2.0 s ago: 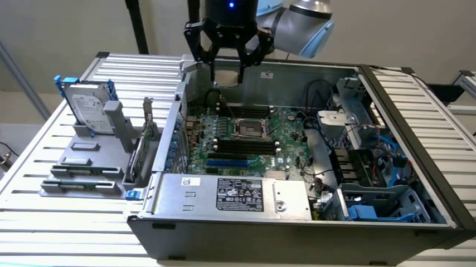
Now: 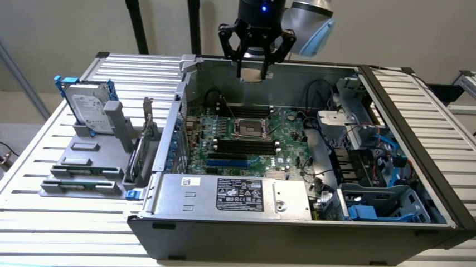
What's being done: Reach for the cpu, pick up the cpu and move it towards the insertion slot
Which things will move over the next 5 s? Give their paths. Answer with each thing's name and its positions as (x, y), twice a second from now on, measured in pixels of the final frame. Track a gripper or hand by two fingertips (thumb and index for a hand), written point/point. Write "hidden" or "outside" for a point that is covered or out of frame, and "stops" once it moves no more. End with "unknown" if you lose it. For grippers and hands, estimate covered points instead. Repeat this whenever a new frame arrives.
human hand on the right: outside outside outside outside (300, 76)/(259, 93) (319, 108)/(281, 124) (350, 163)/(318, 176) (382, 217)/(354, 227) (401, 250)/(376, 258) outside outside
gripper: (261, 77)/(239, 76) (262, 79)/(241, 78) (266, 80)/(245, 79) (267, 80)/(245, 79) (267, 80)/(245, 79) (267, 80)/(245, 79) (270, 80)/(242, 78) (271, 77)/(243, 75) (272, 67)/(244, 65) (274, 57)/(245, 55) (277, 46)/(246, 44)

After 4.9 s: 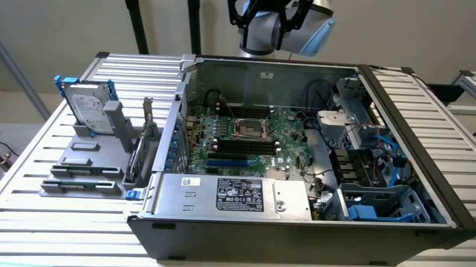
square silver CPU: hidden hidden hidden hidden hidden hidden hidden (45, 171) (58, 159) (74, 147) (80, 147)
human hand on the left: outside outside outside outside outside outside outside (44, 171)/(26, 177) (55, 159)/(43, 161) (69, 145)/(63, 142) (75, 143)/(73, 139)
gripper: (276, 48)/(245, 46) (277, 42)/(246, 40) (279, 36)/(247, 33) (279, 32)/(247, 29) (270, 34)/(238, 32) (234, 45)/(202, 43) (191, 58)/(159, 57) (148, 71)/(117, 70) (111, 82)/(80, 82) (96, 87)/(65, 86) (96, 87)/(65, 86)

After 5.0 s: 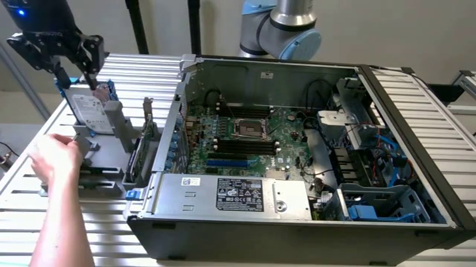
human hand on the left: (75, 143)/(73, 139) (80, 149)/(71, 143) (83, 152)/(71, 145) outside outside outside outside outside outside outside outside
gripper: (96, 87)/(65, 86) (89, 89)/(75, 88) (84, 89)/(80, 89) (82, 89)/(82, 89) (82, 89)/(82, 89) (82, 89)/(82, 89) (81, 89)/(81, 89) (72, 92)/(72, 92) (62, 95)/(61, 95) (56, 100)/(56, 100) (56, 100)/(55, 100)

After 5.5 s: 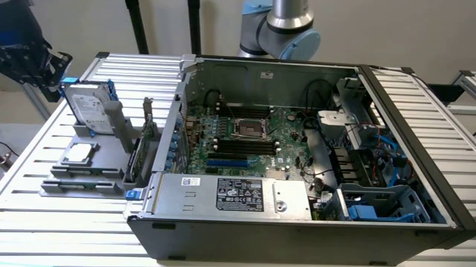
gripper: (56, 100)/(55, 100) (56, 100)/(55, 100) (59, 100)/(52, 100) (65, 100)/(46, 99) (69, 99)/(41, 99) (71, 103)/(42, 102) (73, 106)/(44, 105) (73, 110)/(45, 109) (74, 113)/(45, 112) (75, 116)/(47, 115) (77, 119)/(49, 119)

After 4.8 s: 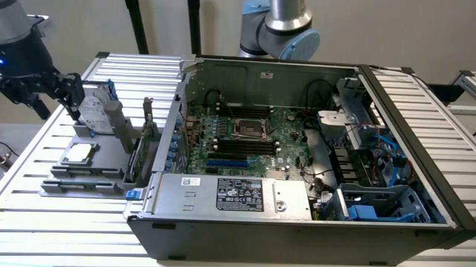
gripper: (76, 118)/(48, 117) (78, 121)/(50, 121) (79, 125)/(52, 124) (80, 129)/(53, 129) (81, 133)/(55, 133) (82, 138)/(55, 138) (82, 143)/(56, 142) (84, 146)/(58, 145) (86, 148)/(60, 148) (87, 150)/(62, 150) (89, 152)/(64, 151)

